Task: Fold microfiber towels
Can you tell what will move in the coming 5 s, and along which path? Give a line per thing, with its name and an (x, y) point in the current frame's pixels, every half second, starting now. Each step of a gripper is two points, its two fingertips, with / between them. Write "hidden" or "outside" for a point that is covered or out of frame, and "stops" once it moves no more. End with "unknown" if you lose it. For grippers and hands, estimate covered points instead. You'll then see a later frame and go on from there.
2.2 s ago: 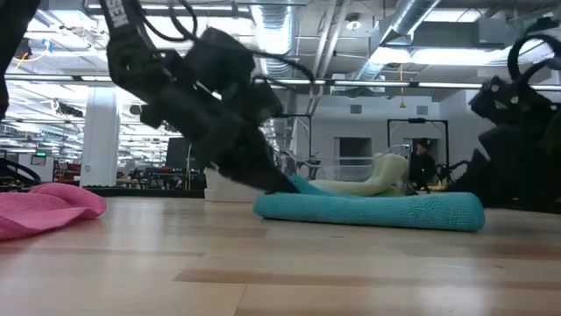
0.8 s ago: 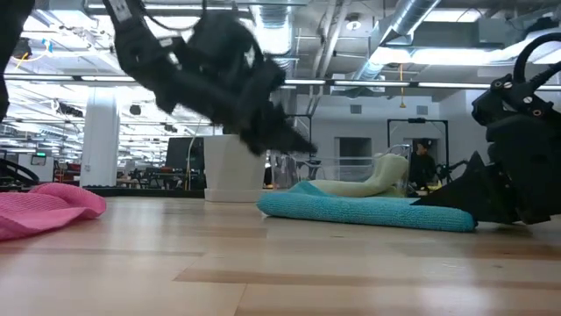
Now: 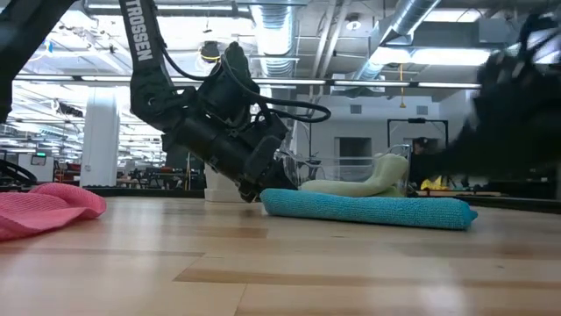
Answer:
blue microfiber towel: (366, 209) (366, 209) (366, 210) (366, 210) (366, 210) (366, 210) (356, 209) (351, 209) (345, 192) (344, 132) (319, 105)
robot's left gripper: (306, 209)/(306, 209) (306, 201)/(306, 201) (293, 133)/(294, 127) (263, 163)/(275, 142) (264, 162)/(277, 141) (264, 163)/(276, 143) (268, 192)/(281, 176) (279, 217)/(292, 199) (276, 188)/(287, 162) (242, 111)/(252, 91) (229, 103)/(238, 84)
robot's right gripper: (410, 169)/(411, 169) (418, 178)/(420, 179) (469, 73)/(471, 111) (521, 173)/(546, 198) (463, 147)/(498, 184) (427, 193)/(466, 228) (408, 200)/(445, 233) (418, 220)/(432, 231) (395, 183)/(397, 185) (354, 81)/(355, 82) (331, 60)/(332, 61)

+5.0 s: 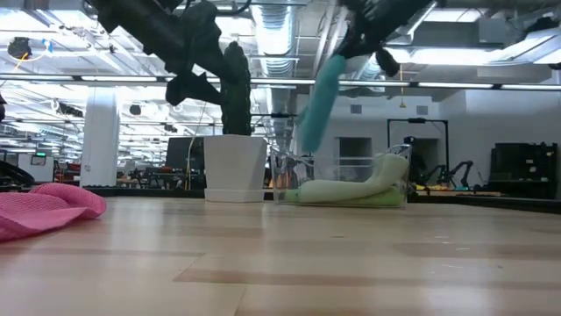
blue microfiber towel: (319, 105) (319, 115) (309, 129) (298, 132) (299, 146) (311, 158) (340, 165) (345, 169) (345, 169) (345, 173) (350, 179)
robot's right gripper: (331, 60)/(332, 61) (325, 73)/(326, 74) (306, 81)/(306, 82) (306, 87)/(307, 88) (301, 98)/(302, 99) (335, 119)/(336, 120) (369, 140)/(371, 141) (377, 143)/(389, 146) (374, 119)/(383, 123) (389, 150)/(389, 150) (395, 182)/(395, 182)

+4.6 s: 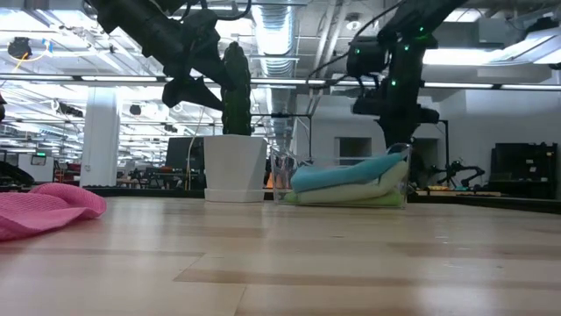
blue microfiber towel: (345, 174) (351, 180) (354, 177) (353, 179) (359, 178) stops
pink microfiber towel: (44, 210) (44, 210) (44, 210) (44, 210) (44, 210) (44, 210) (41, 209) (33, 207) stops
clear plastic bin: (340, 177) (352, 178) (352, 178) (352, 178) (357, 179) stops
pale yellow towel: (359, 188) (366, 194) (366, 193) (366, 194) (372, 193) stops
robot's left gripper: (225, 107)/(235, 90) (225, 107)/(235, 90) (224, 105)/(232, 83) (217, 111)/(226, 90) (142, 107)/(141, 80) (31, 144)/outside outside outside outside outside outside
robot's right gripper: (390, 155)/(390, 155) (395, 184)/(396, 184) (379, 137)/(380, 137) (396, 182)/(396, 182) (385, 98)/(386, 99) (397, 72)/(400, 79) (413, 86)/(415, 94) (409, 77)/(411, 86) (367, 71)/(371, 80) (376, 101)/(380, 108) (380, 100)/(383, 108)

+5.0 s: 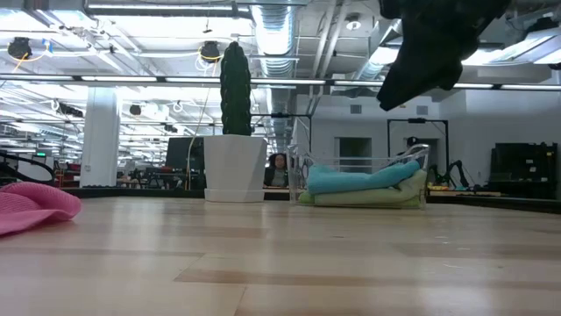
pink microfiber towel: (31, 207) (31, 207) (31, 207) (32, 170) (35, 173) (30, 170) (26, 193) (27, 202) (27, 203) (25, 193) (22, 181)
robot's right gripper: (380, 100)/(383, 108) (379, 99)/(382, 107) (353, 66)/(355, 80) (268, 59)/(265, 66) (150, 120)/(144, 94) (99, 138)/(88, 102) (105, 161)/(91, 125) (90, 162)/(75, 123) (72, 158)/(57, 117) (31, 124)/(24, 82) (22, 101)/(24, 67)

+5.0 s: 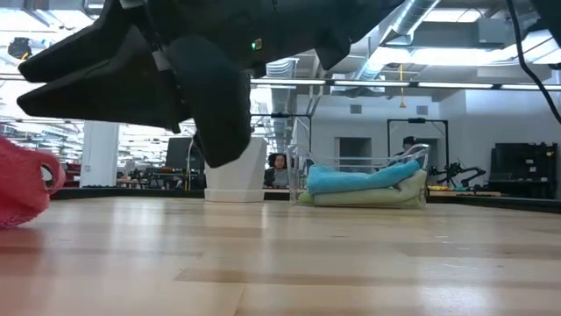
pink microfiber towel: (22, 181) (22, 167) (39, 75) (60, 92) (131, 114) (360, 173) (451, 158) (473, 180) (469, 237) stops
robot's left gripper: outside outside outside outside outside outside outside (386, 18)/(385, 16) (401, 126)/(401, 124) (376, 11)/(377, 3) (498, 55)/(507, 35)
robot's right gripper: (22, 101)/(24, 67) outside/(3, 49) (41, 91)/(52, 75) (108, 94)/(108, 93) (301, 67)/(299, 67) (408, 24)/(407, 25) outside outside outside outside outside

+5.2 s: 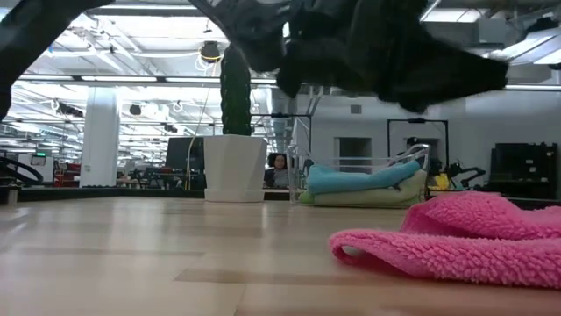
pink microfiber towel: (469, 241) (470, 240) (471, 239) (473, 245) (477, 250) (436, 207) (384, 153) (340, 110) (291, 114) (193, 124) (193, 127)
robot's left gripper: (512, 82)/(513, 69) (559, 109)/(552, 108) outside outside outside (527, 199)/(527, 199) outside (268, 9)/(268, 9) outside (220, 4)/(220, 4) (216, 1)/(216, 1)
robot's right gripper: outside outside outside outside outside outside outside outside outside outside (269, 68)/(285, 75)

